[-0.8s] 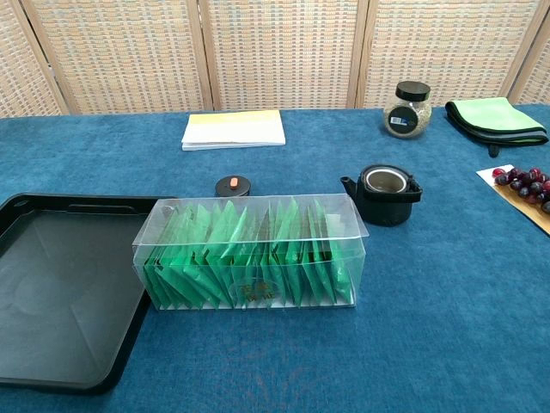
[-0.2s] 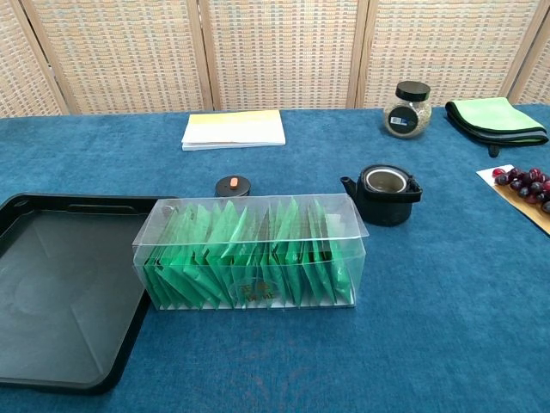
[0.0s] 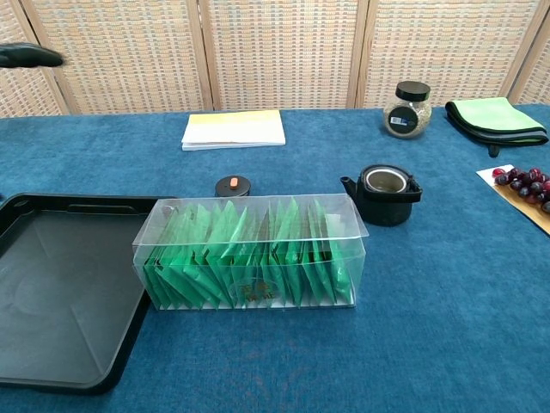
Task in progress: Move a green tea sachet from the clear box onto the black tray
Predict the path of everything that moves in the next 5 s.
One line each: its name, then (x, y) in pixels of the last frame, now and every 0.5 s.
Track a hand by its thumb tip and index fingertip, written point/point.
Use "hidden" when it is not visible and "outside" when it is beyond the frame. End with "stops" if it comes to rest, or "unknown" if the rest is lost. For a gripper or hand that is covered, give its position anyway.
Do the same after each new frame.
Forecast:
clear hinged box lid: (252, 219) (252, 219) (252, 219) (253, 209) (255, 180) (256, 169) stops
silver and black robot hand: (0, 197)/(63, 60) (121, 241)/(216, 118) (183, 251)/(269, 142) (226, 238)/(296, 157) (232, 182)/(279, 134) (223, 138)/(256, 97) (215, 163)/(260, 114) (223, 198)/(272, 154) (243, 217)/(281, 188) (252, 225)/(283, 204) (257, 223)/(273, 215)

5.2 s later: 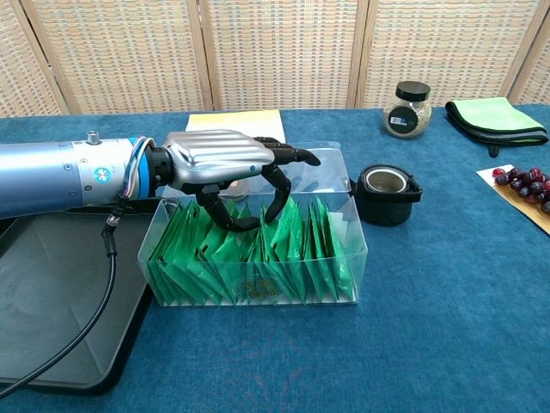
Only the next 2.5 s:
bunch of green tea sachets: (269, 251) (266, 246) (265, 207) (248, 123) (143, 148) (47, 208)
silver and black robot hand: (259, 222)/(267, 219) (259, 215)/(265, 212) (259, 165)/(265, 160) (230, 78)/(235, 71) (123, 106)/(128, 102) (23, 176)/(28, 169)

